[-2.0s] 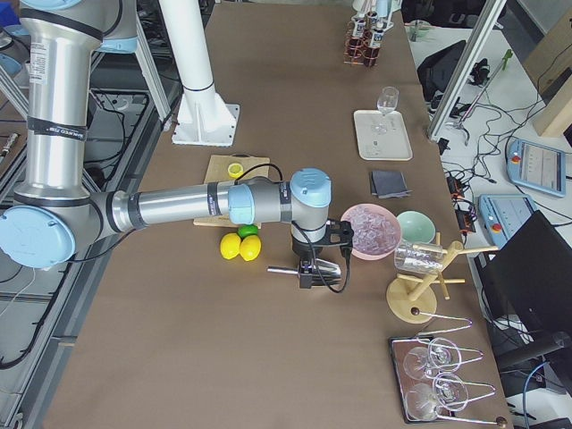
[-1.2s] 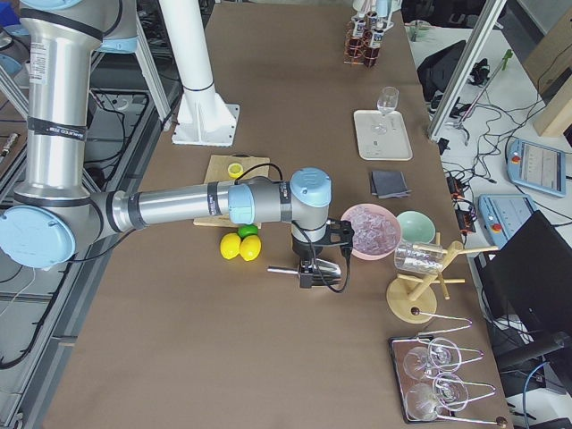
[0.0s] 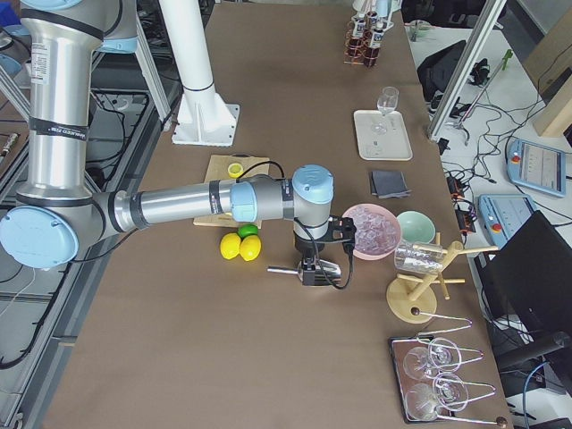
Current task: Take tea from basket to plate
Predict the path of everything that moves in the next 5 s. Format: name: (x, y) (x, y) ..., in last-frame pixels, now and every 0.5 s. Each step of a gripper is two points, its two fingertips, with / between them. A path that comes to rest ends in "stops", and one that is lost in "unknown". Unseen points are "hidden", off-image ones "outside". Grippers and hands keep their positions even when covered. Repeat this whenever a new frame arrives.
robot's left gripper: outside outside outside outside outside outside outside outside outside outside/(363, 0) outside

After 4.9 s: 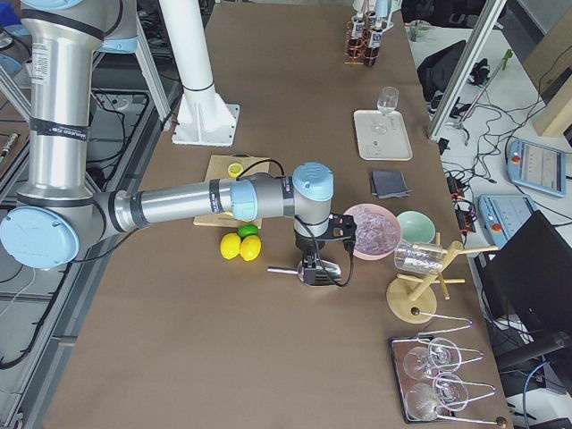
tea bottle with white cap: (373, 44) (364, 44) (358, 50) (353, 58) (352, 70) (339, 89) (323, 109) hidden hidden hidden (320, 121)
copper wire basket: (362, 41) (354, 39) (348, 44) (341, 51) (340, 62) (326, 79) (311, 97) (306, 105) (305, 109) stops
tea bottle with white cap: (355, 37) (347, 34) (341, 38) (335, 45) (333, 58) (319, 76) (302, 94) (296, 99) (295, 101) (294, 102) hidden
tea bottle with white cap: (369, 33) (363, 32) (358, 35) (354, 40) (354, 50) (341, 67) (325, 86) hidden hidden hidden hidden
robot's left gripper: outside outside outside (359, 8)/(354, 8) (348, 24)/(343, 24) (334, 45)/(329, 45) (319, 60)/(313, 60) (313, 66)/(307, 65) stops
robot's right gripper: (308, 252)/(309, 281) (308, 252)/(309, 281) (308, 252)/(309, 280) (308, 252)/(309, 280) (309, 251)/(310, 280) (311, 245)/(314, 272) (332, 196)/(341, 221) (332, 138)/(344, 158) (328, 112)/(343, 129) (328, 101)/(345, 116) (320, 97)/(337, 111)

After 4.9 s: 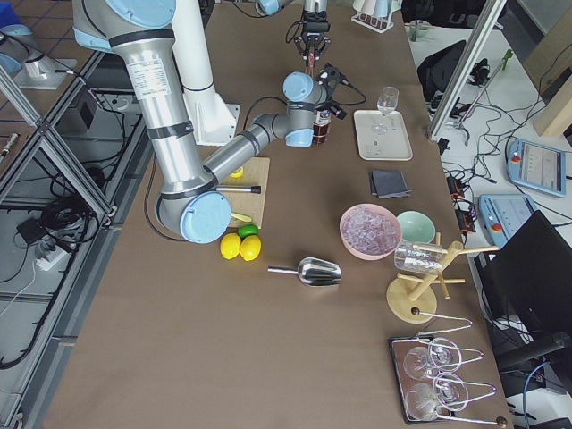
tea bottle with white cap: (320, 121) (319, 121) (317, 121) (316, 121) (316, 121) (316, 120) (313, 117) (311, 113) (314, 107) (318, 102) (338, 106)
robot's right gripper: (321, 98)/(338, 112) (313, 94)/(329, 107) (310, 95)/(325, 108) (320, 94)/(335, 106) (324, 97)/(336, 105) (324, 97)/(333, 105) (323, 98)/(329, 103) (318, 93)/(323, 98) (317, 86)/(323, 91) (328, 79)/(333, 84) (340, 66)/(345, 72)

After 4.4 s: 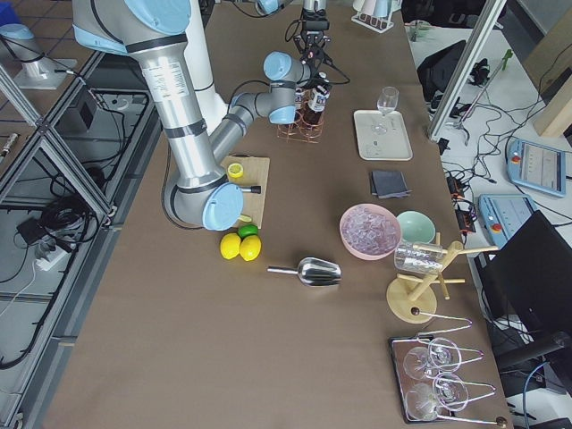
tea bottle with white cap: (316, 101) (336, 105) (356, 109) (376, 113) (392, 114) (407, 114) (397, 121) (387, 128) (385, 129) stops
copper wire basket: (301, 112) (303, 111) (305, 111) (307, 111) (307, 107) (306, 103) (320, 87) (334, 70) (344, 56) (354, 42) (361, 33)
tea bottle with white cap: (296, 104) (296, 104) (297, 104) (298, 104) (298, 102) (298, 100) (312, 82) (325, 65) (335, 51) (346, 37) (353, 28)
tea bottle with white cap: hidden hidden hidden (319, 97) (319, 95) (319, 92) (331, 74) (343, 57) (353, 44) (362, 32) (369, 25)
robot's left gripper: (312, 68)/(307, 67) (312, 67)/(307, 67) (312, 67)/(307, 67) (311, 66)/(306, 66) (311, 66)/(306, 66) (313, 63)/(307, 62) (325, 45)/(320, 45) (342, 26)/(337, 27) (358, 7)/(353, 8) outside outside
robot's right gripper: (326, 81)/(331, 86) (338, 67)/(344, 73) (357, 70)/(363, 76) (383, 82)/(390, 87) (415, 85)/(422, 91) (414, 87)/(420, 93) (403, 94)/(409, 99) (395, 105)/(400, 110) (391, 108)/(396, 113) (387, 105)/(397, 116) (383, 100)/(396, 114)

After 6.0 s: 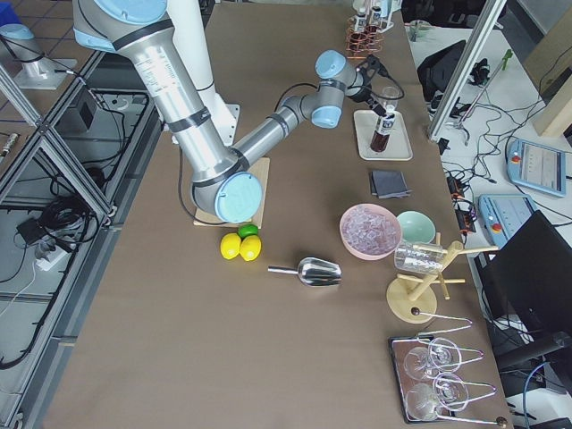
robot's right gripper: (369, 97)/(383, 112) (355, 149)/(363, 167) (336, 182)/(335, 203) (316, 227)/(315, 253) (310, 257)/(311, 287) (310, 264)/(312, 294) (309, 263)/(310, 294) (310, 263)/(310, 294) (313, 257)/(314, 288) stops

